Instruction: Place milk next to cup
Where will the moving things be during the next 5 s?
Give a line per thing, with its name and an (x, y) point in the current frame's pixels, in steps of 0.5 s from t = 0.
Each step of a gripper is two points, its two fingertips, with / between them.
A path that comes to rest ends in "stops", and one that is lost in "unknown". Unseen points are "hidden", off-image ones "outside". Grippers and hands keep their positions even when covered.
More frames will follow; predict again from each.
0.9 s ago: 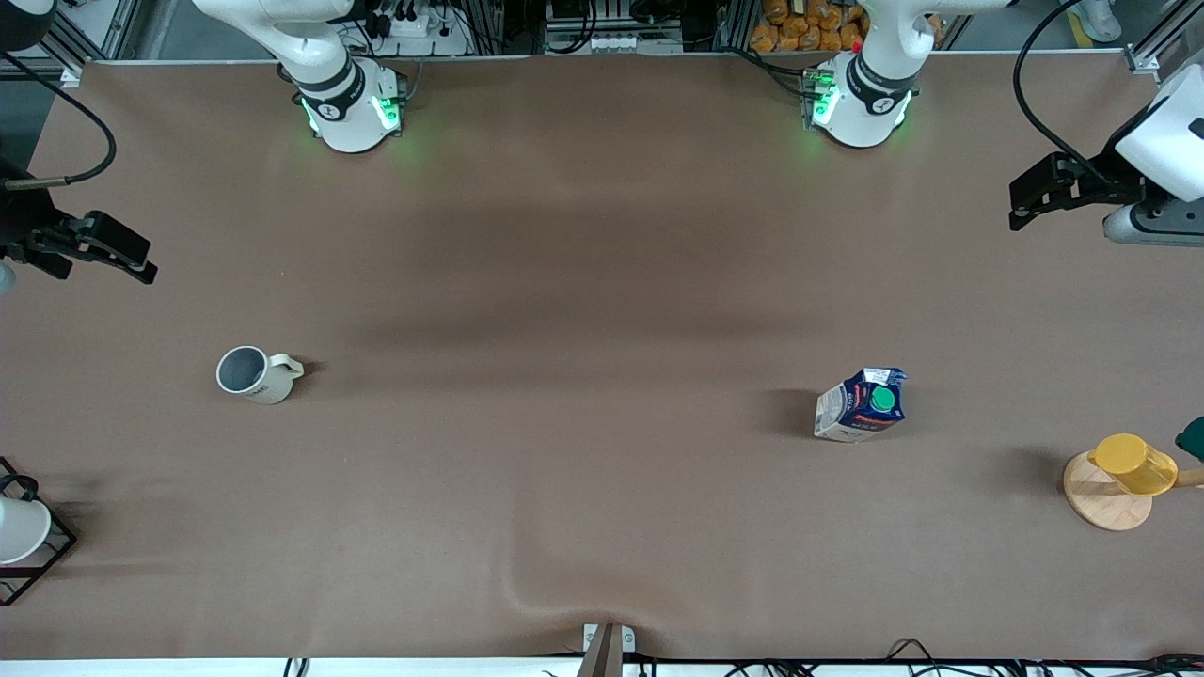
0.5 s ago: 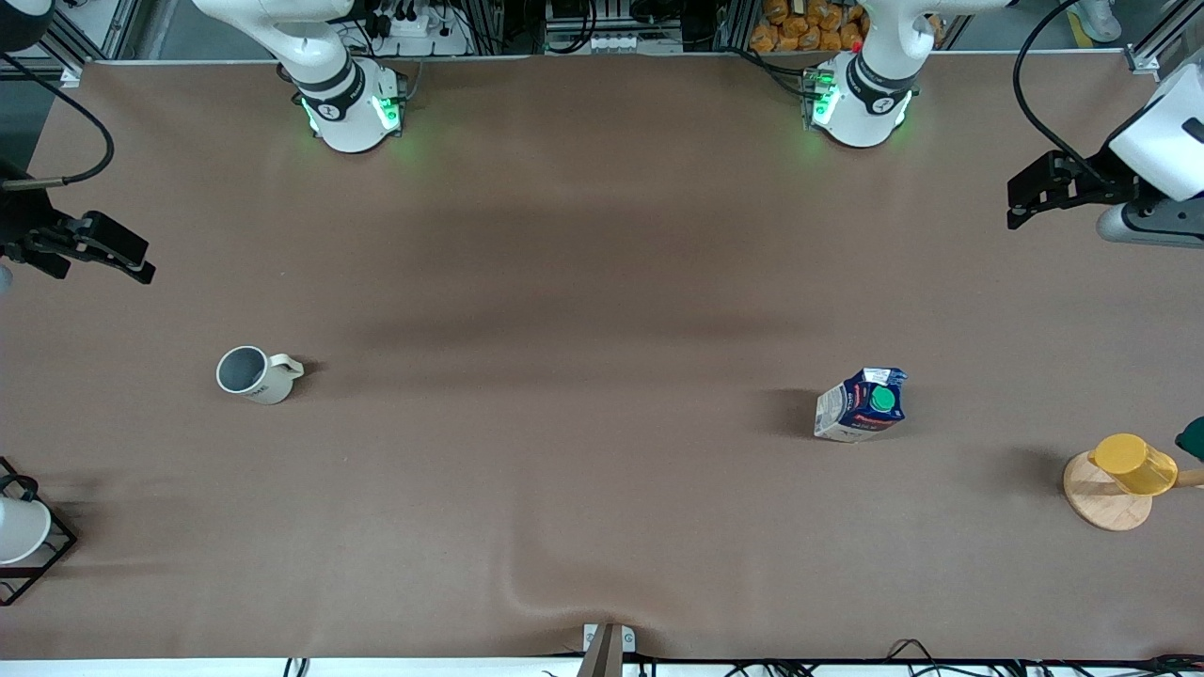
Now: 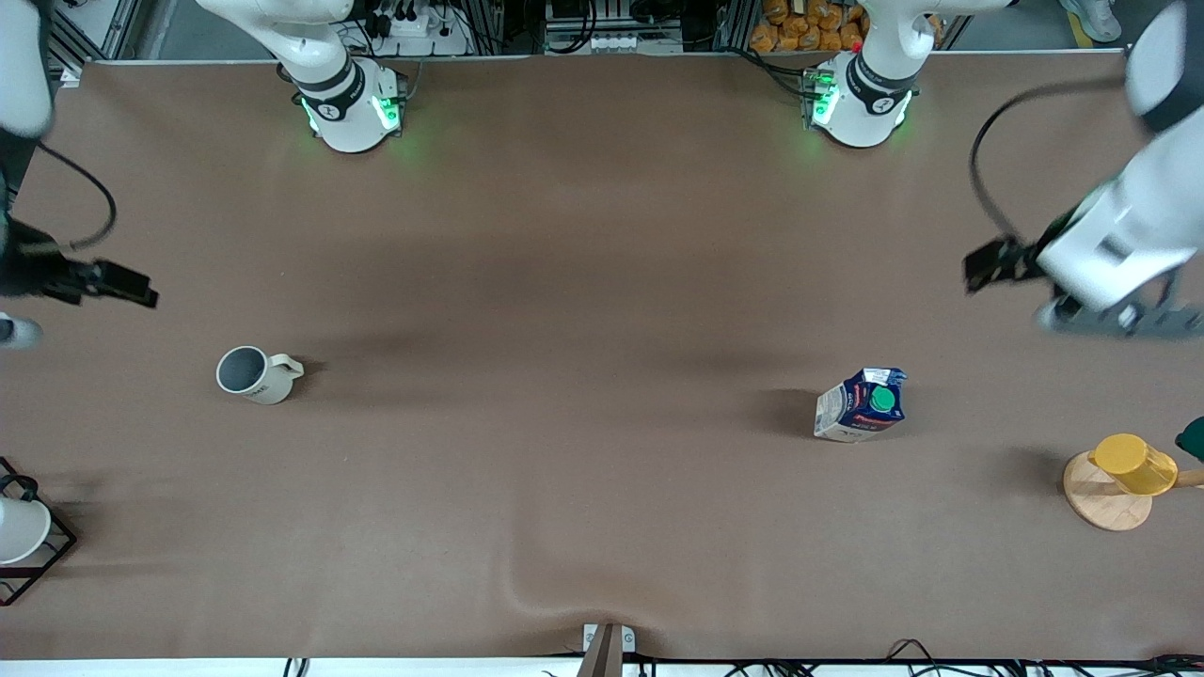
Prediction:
grey mug: (258, 374) (258, 374) (259, 376) (262, 377) (319, 371) (396, 362) (507, 371) (616, 385) stops
blue and white milk carton: (860, 404) (860, 404) (860, 404) (860, 404) (859, 406) (858, 409) (859, 401) (858, 387) (844, 372) (797, 345) (720, 312)
robot's left gripper: (971, 288)/(1049, 292) (885, 377)/(949, 378) (860, 389)/(920, 389) (847, 393)/(905, 393) (844, 399)/(880, 403) (855, 403)/(877, 405) (878, 394)/(899, 395) (864, 375)/(885, 376) (850, 363)/(871, 365) (811, 337)/(832, 338) (704, 289)/(724, 288)
robot's right gripper: (84, 298)/(153, 301) (176, 340)/(228, 343) (192, 362)/(231, 363) (222, 373)/(230, 373) (228, 364)/(229, 364) (332, 354)/(334, 355) (493, 350)/(495, 351) (596, 365)/(598, 366) (595, 361)/(605, 372) (533, 335)/(569, 374) (370, 329)/(422, 364)

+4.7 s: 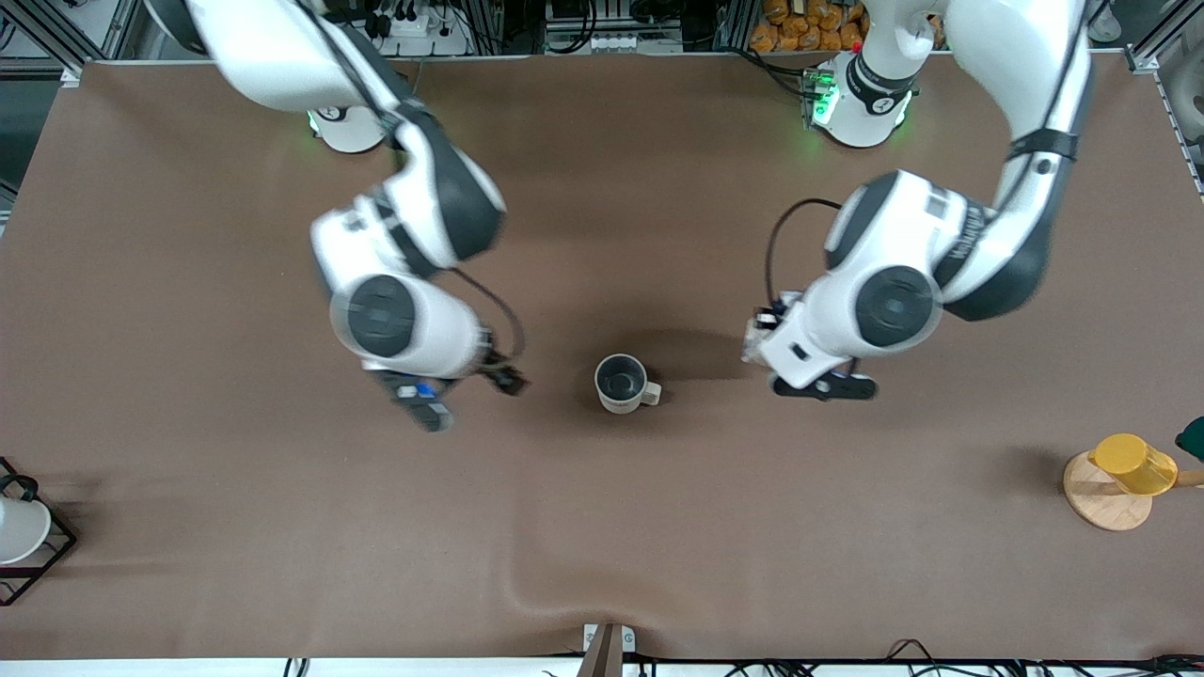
blue and white milk carton: (779, 335) (687, 300) (635, 291) (633, 309) (632, 314) hidden hidden hidden hidden (626, 325) (626, 325)
robot's left gripper: (781, 324)/(801, 325) (658, 275)/(677, 273) (609, 283)/(627, 280) (616, 300)/(634, 297) (614, 307)/(632, 304) (619, 317)/(637, 313) (616, 319)/(635, 316) (595, 323)/(646, 314) (626, 307)/(688, 294) (822, 330)/(893, 319) (947, 248)/(1028, 248)
robot's right gripper: (474, 333)/(516, 374) (320, 342)/(376, 370) (176, 368)/(235, 382) (146, 354)/(209, 364) (91, 266)/(160, 275) (85, 278)/(155, 287) (65, 278)/(138, 287) stops

